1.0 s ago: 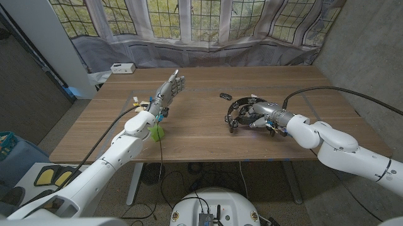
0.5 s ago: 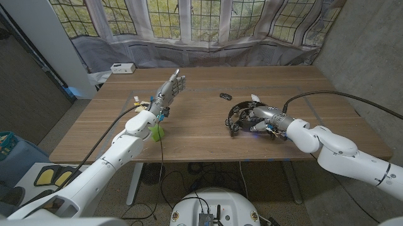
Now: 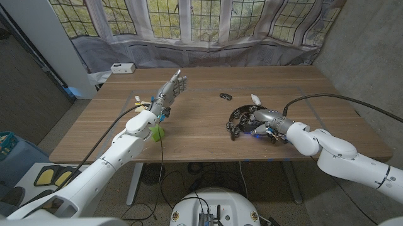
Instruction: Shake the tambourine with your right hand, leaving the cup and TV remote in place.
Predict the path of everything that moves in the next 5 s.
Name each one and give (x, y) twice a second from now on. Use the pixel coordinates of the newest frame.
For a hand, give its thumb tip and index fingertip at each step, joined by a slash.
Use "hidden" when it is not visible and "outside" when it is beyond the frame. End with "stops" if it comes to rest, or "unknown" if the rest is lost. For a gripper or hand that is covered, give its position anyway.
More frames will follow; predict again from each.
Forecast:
right robot hand: (251, 133)/(249, 121) (251, 135)/(250, 123) (251, 135)/(250, 124) (251, 136)/(250, 124) (251, 137)/(249, 124) (249, 131)/(248, 119) (248, 125)/(248, 114) (247, 114)/(249, 100) (248, 99)/(252, 86) (254, 87)/(255, 77) (263, 77)/(259, 73)

